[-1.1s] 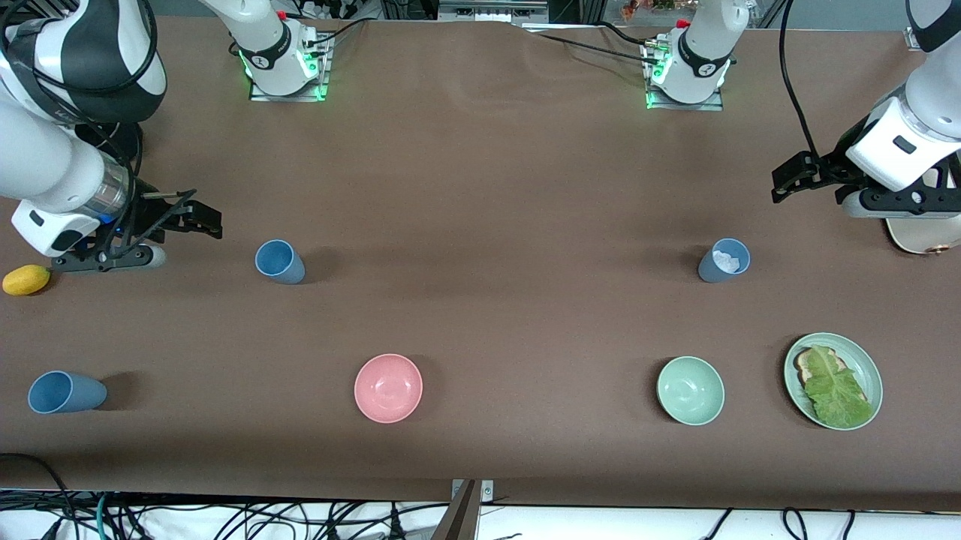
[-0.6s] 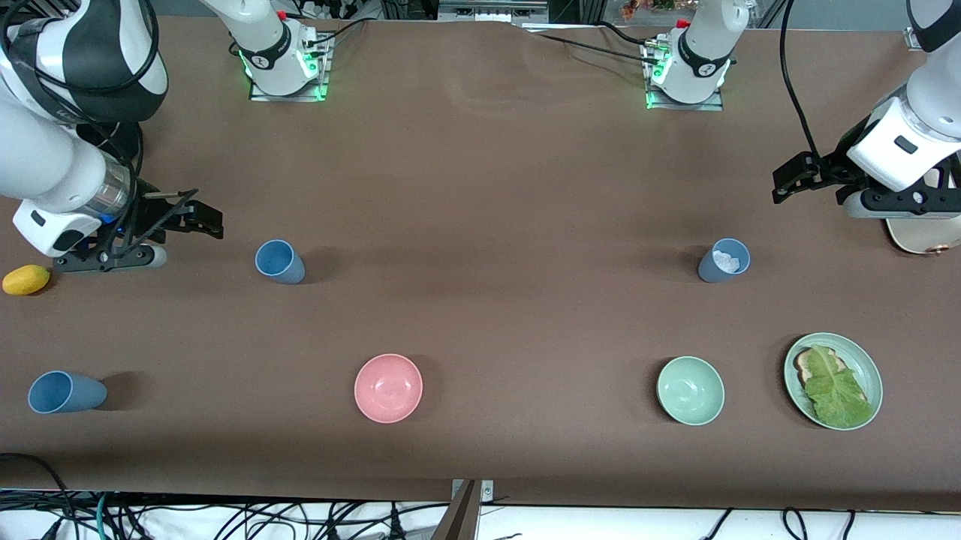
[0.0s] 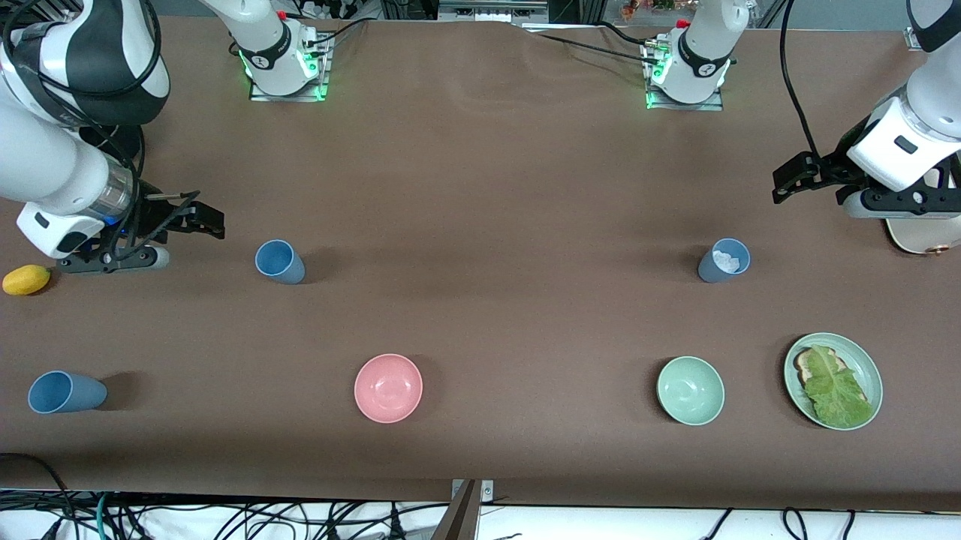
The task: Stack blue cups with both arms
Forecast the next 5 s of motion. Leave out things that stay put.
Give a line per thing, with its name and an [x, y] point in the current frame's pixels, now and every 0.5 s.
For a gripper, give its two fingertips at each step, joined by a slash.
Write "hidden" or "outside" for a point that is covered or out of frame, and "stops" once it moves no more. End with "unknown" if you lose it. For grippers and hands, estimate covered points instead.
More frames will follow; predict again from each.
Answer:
blue cup: [279, 261] [279, 261] [279, 261] [279, 261] [279, 261] [279, 261] [279, 261] [279, 261] [278, 262] [278, 264] [328, 262]
blue cup with white inside: [724, 261] [724, 261] [724, 261] [724, 261] [724, 261] [724, 260] [720, 260] [659, 255] [578, 238] [535, 226] [535, 226]
robot's left gripper: [777, 197]/[835, 198] [777, 197]/[836, 198] [780, 199]/[838, 200] [781, 233]/[831, 231] [742, 261]/[786, 262] [732, 253]/[758, 254] [746, 260]/[746, 260] [683, 258]/[683, 258] [567, 226]/[568, 226] [546, 226]/[553, 225] [547, 216]/[588, 210]
robot's right gripper: [167, 238]/[219, 234] [168, 238]/[220, 234] [168, 238]/[220, 234] [168, 238]/[220, 234] [169, 238]/[221, 234] [191, 248]/[239, 245] [215, 261]/[258, 259] [232, 264]/[272, 262] [246, 262]/[273, 261] [254, 266]/[256, 266] [259, 269]/[261, 269]

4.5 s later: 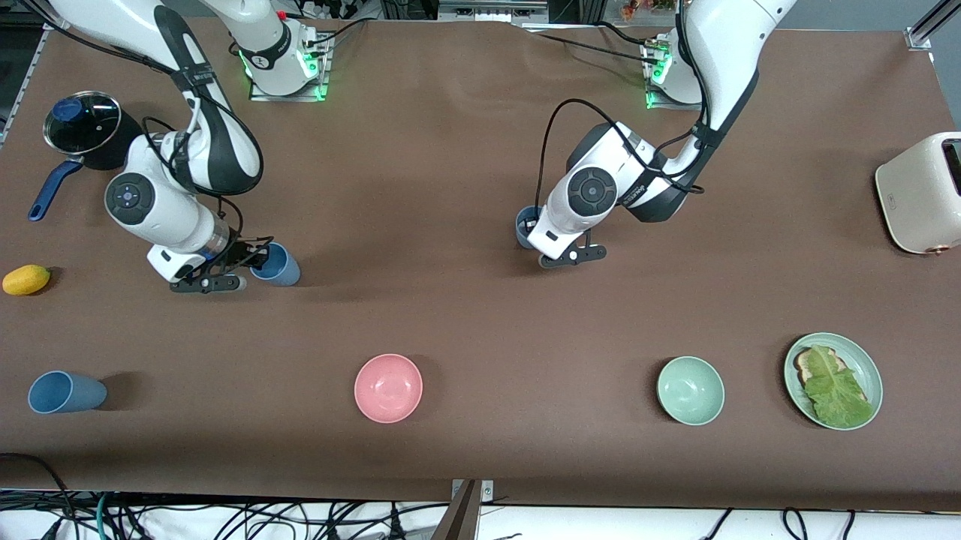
blue cup: [275, 264] [325, 262] [377, 259] [505, 214] [534, 203] [540, 207] stops
robot's left gripper: [547, 226]/[552, 225] [545, 218]/[583, 212] [660, 210]/[713, 210] [747, 207]/[804, 217] [779, 200]/[836, 209] stops
robot's right gripper: [255, 265]/[257, 265] [257, 269]/[259, 269] [352, 256]/[354, 257] [484, 202]/[486, 203] [526, 183]/[528, 184] [520, 198]/[522, 198] [513, 201]/[526, 207] [436, 216]/[482, 230] [300, 248]/[353, 254] [163, 240]/[218, 242] [146, 240]/[203, 241]

